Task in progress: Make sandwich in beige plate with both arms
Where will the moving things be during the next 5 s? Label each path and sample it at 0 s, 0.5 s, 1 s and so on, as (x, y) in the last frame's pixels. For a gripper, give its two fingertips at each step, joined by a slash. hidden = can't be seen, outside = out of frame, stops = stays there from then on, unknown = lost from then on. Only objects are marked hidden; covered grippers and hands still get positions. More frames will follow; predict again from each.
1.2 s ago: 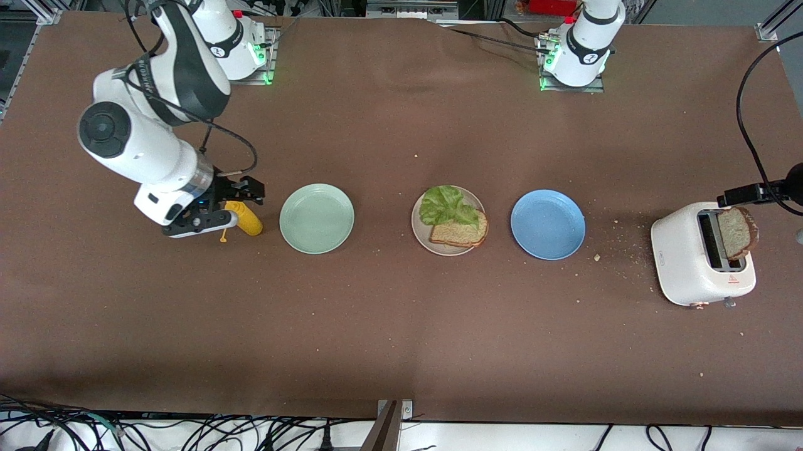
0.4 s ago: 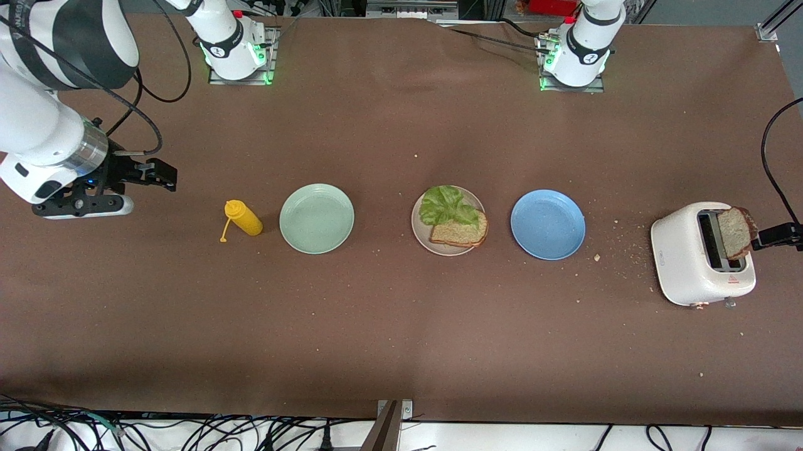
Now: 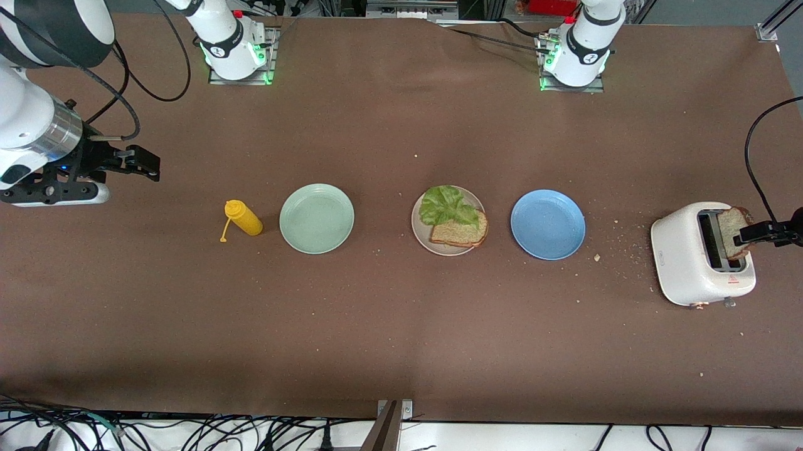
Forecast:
slice of toasted bread: (737, 233) (737, 233) (741, 232) (709, 219) (668, 203) (612, 197) (546, 197) (480, 197) (458, 202) (453, 208) (454, 214)
robot's left gripper: (737, 242)/(775, 243) (734, 229)/(748, 229) (745, 226)/(749, 226) (756, 205)/(760, 205) (699, 186)/(703, 188) (590, 179)/(593, 180) (511, 169)/(513, 170) (485, 192)/(487, 193) (469, 202)/(470, 203) (463, 207)/(465, 209) (467, 212)/(475, 222)
robot's right gripper: (106, 179)/(156, 177) (95, 171)/(145, 170) (81, 168)/(131, 169) (64, 166)/(115, 168) (50, 163)/(102, 165) (49, 163)/(101, 165) (52, 164)/(103, 165) (57, 166)/(108, 167) stops

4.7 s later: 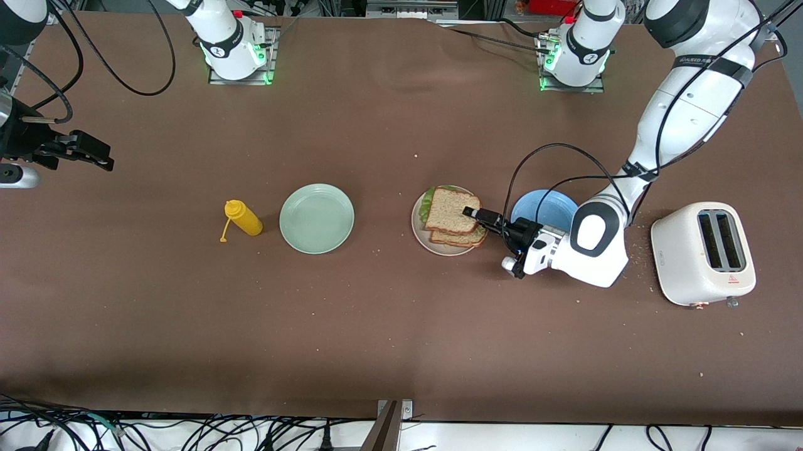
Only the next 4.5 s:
robot's left gripper: (464, 210)/(469, 215) (474, 211)/(485, 226) (488, 209)/(504, 228) (517, 201)/(544, 221) (558, 192)/(597, 212) (614, 190)/(662, 203) (632, 162)/(684, 162) (639, 154)/(691, 152) (649, 149)/(699, 146) (649, 142)/(698, 139)

